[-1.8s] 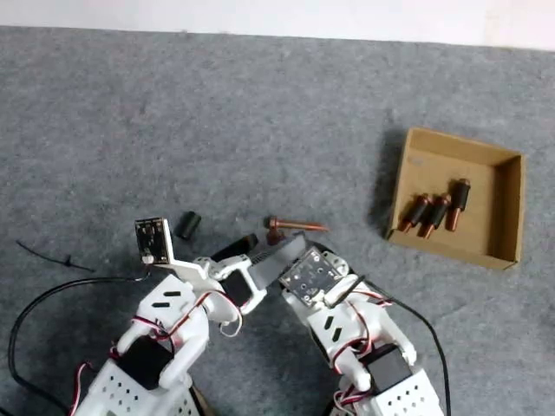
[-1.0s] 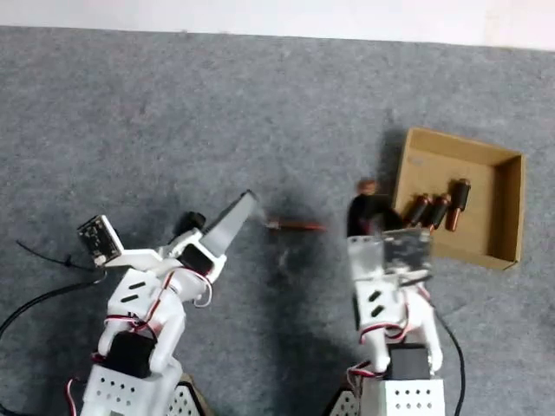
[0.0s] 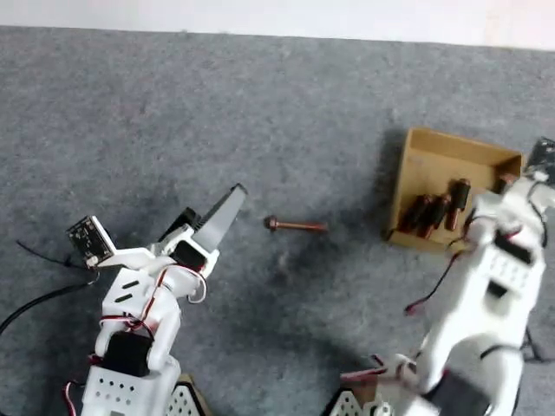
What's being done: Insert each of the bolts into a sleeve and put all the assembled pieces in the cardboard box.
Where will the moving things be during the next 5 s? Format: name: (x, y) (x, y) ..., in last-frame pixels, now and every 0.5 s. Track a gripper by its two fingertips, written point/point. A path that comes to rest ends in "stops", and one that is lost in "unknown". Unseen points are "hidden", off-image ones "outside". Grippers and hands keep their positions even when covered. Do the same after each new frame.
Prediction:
copper bolt: (497, 201) hidden hidden (467, 224) stops
black sleeve: (500, 192) hidden hidden (467, 219) stops
left gripper: (190, 211)/(240, 185) (190, 211)/(240, 185) (155, 212)/(201, 177) (100, 214)/(137, 165) (85, 220)/(118, 167) (70, 225)/(99, 169) stops
right gripper: (490, 193)/(509, 199) (467, 211)/(488, 215) (380, 232)/(407, 227) (257, 254)/(290, 235) (218, 241)/(251, 227) (179, 227)/(211, 218) (192, 192)/(223, 188) (217, 151)/(248, 152) (225, 140)/(254, 142) (207, 174)/(231, 173) (189, 208)/(209, 204)

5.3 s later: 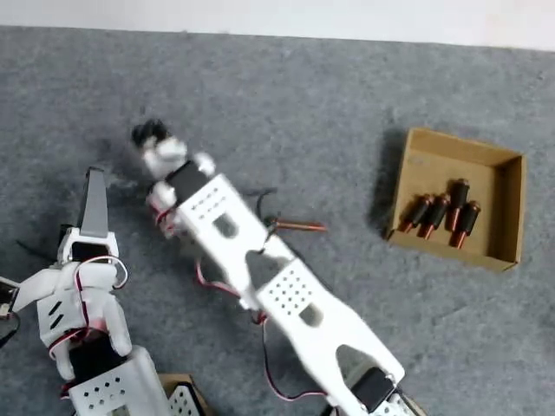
copper bolt: (296, 225) (296, 225) (296, 225) (296, 225) (296, 225) (296, 225) (296, 225) (295, 228) (293, 231) (292, 233) (279, 229)
black sleeve: hidden hidden (273, 113) (305, 182) (341, 236) (355, 252) (365, 246) (368, 243) (368, 242) (368, 241) (350, 239)
left gripper: (67, 226)/(95, 169) (67, 226)/(95, 169) (71, 224)/(101, 167) (88, 223)/(124, 173) (153, 226)/(216, 205) (237, 226)/(299, 216) (278, 222)/(338, 188) (282, 223)/(329, 191) (280, 226)/(310, 205) (278, 228)/(291, 219) (266, 222)/(275, 216)
right gripper: (178, 228)/(195, 223) (228, 147)/(245, 141) (263, 121)/(284, 116) (295, 193)/(317, 186) (331, 242)/(351, 239) (344, 256)/(364, 254) (355, 250)/(375, 249) (357, 247)/(377, 247) (357, 246)/(378, 246) (357, 245)/(378, 245) (340, 244)/(360, 241)

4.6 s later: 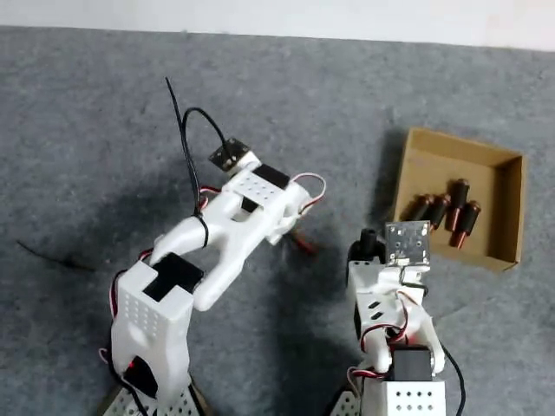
copper bolt: (291, 234) (276, 227) (261, 221) (253, 215) (258, 219) (264, 228) (263, 229) (256, 226) (256, 225) (262, 231) (279, 249)
black sleeve: (368, 241) (346, 239) (324, 236) (299, 241) (287, 249) (289, 251) (288, 252) (285, 254) (283, 256) (280, 256) (280, 250)
left gripper: (277, 229)/(287, 222) (263, 221)/(272, 215) (248, 213)/(258, 207) (239, 203)/(250, 198) (243, 203)/(256, 198) (250, 213)/(264, 209) (250, 214)/(263, 210) (244, 211)/(256, 206) (243, 210)/(254, 205) (248, 217)/(262, 211) (261, 239)/(294, 239)
right gripper: (357, 245)/(378, 245) (336, 243)/(356, 240) (315, 241)/(333, 235) (291, 246)/(308, 237) (278, 254)/(295, 244) (280, 256)/(297, 245) (279, 257)/(296, 246) (276, 258)/(293, 247) (274, 260)/(292, 248) (271, 259)/(289, 245) (271, 256)/(290, 243)

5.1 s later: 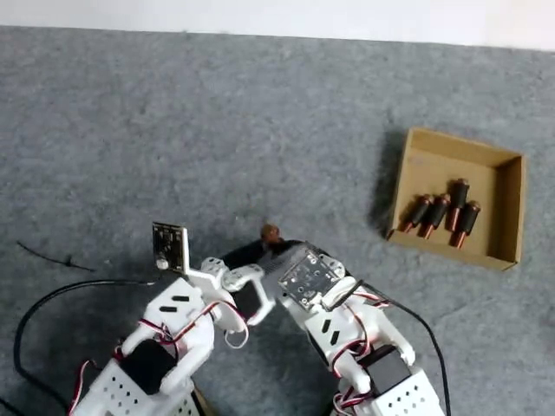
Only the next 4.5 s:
copper bolt: (283, 253) (317, 242) (378, 224) (446, 205) (486, 198) (484, 210) (483, 222) (482, 229) stops
black sleeve: (280, 249) (314, 237) (377, 219) (447, 198) (488, 191) (486, 203) (484, 215) (483, 223) stops
left gripper: (264, 244)/(301, 244) (216, 211)/(250, 194) (206, 204)/(236, 186) (206, 204)/(232, 188) (203, 206)/(225, 194) (198, 211)/(213, 203) (192, 217)/(201, 213) (182, 228)/(187, 226) (164, 248)/(169, 247) (146, 268)/(150, 267)
right gripper: (271, 255)/(290, 243) (305, 239)/(323, 228) (367, 219)/(386, 214) (437, 199)/(456, 200) (468, 194)/(488, 199) (440, 213)/(462, 216) (412, 233)/(437, 233) (392, 251)/(416, 249) (385, 266)/(402, 266) (378, 282)/(388, 283)

